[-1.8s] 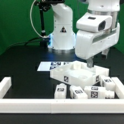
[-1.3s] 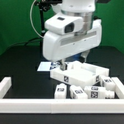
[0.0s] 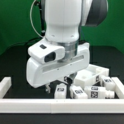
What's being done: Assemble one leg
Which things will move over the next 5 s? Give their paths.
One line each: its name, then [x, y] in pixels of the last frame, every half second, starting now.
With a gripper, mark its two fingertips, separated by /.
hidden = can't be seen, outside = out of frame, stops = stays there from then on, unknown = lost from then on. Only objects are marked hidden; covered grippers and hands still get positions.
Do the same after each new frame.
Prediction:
white table leg with tags: [61, 92] [61, 92] [63, 93] [49, 85] [32, 77] [27, 80] [26, 84] stops
gripper: [51, 91]/[68, 84] [49, 94]/[66, 87] [54, 92]/[62, 89] [50, 89]/[57, 86] [20, 72]/[28, 70] [22, 76]/[30, 74] [19, 81]/[27, 79] [18, 75]/[36, 72] [34, 73]/[55, 70] [36, 77]/[56, 74] [53, 86]/[72, 83]

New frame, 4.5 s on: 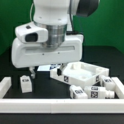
white table leg with tags: [78, 94] [78, 94] [78, 94] [78, 94] [78, 94] [78, 94] [77, 94] [59, 78] [43, 66] [29, 59] [25, 57]
gripper: [36, 77]/[56, 74] [53, 86]/[72, 83] [62, 87]/[81, 84] [62, 90]/[80, 86] [61, 92]/[79, 88] [63, 91]/[77, 89] [66, 91]/[74, 89] [50, 73]/[58, 72] [40, 62]/[48, 61] [25, 53]/[33, 53] [20, 52]/[28, 52]

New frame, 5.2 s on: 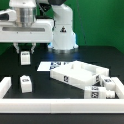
white table leg with tags: [25, 58] [22, 68] [21, 70] stops
gripper: [21, 54]/[29, 54] [19, 63]/[26, 63] [19, 64]/[27, 64] [25, 54]/[42, 53] [39, 52]/[59, 52] [41, 59]/[59, 59] [72, 67]/[92, 66] [71, 68]/[91, 67] [87, 80]/[104, 78] [85, 84]/[99, 80] [85, 88]/[98, 83]

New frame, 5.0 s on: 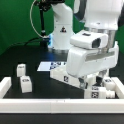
white table leg with tags: [98, 93] [98, 93] [98, 92] [98, 92] [74, 72] [60, 61] [46, 54] [42, 54] [39, 57] [36, 66] [39, 67]
gripper: [85, 88]/[98, 83] [86, 94]/[99, 89] [87, 95]/[96, 91] [89, 94]/[94, 92] [60, 68]/[67, 67] [56, 65]/[64, 64] [43, 56]/[51, 56] [38, 55]/[46, 54] [32, 59]/[39, 59] [32, 66]/[39, 66] [35, 67]/[42, 67]

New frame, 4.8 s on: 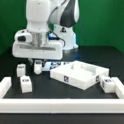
gripper: [34, 66]/[40, 67] [36, 67]/[43, 67] [32, 66]/[47, 67] [47, 51]/[64, 51] [58, 54]/[76, 54] [70, 58]/[89, 58] [85, 65]/[105, 65] [88, 72]/[107, 72] [101, 76]/[119, 76] [99, 77]/[117, 77] [95, 79]/[113, 78]

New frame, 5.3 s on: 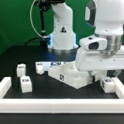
white table leg with tags: [108, 84] [107, 84] [104, 76] [99, 66] [92, 60] [95, 55] [100, 52] [102, 59] [102, 63] [100, 65] [100, 66]
gripper: [95, 82]/[112, 80] [96, 82]/[109, 82] [99, 82]/[106, 82] [89, 60]/[97, 59] [84, 57]/[92, 57] [92, 50]/[99, 50] [96, 50]/[103, 50] [99, 57]/[106, 57] [96, 64]/[103, 64] [96, 63]/[104, 64] [86, 46]/[102, 45]

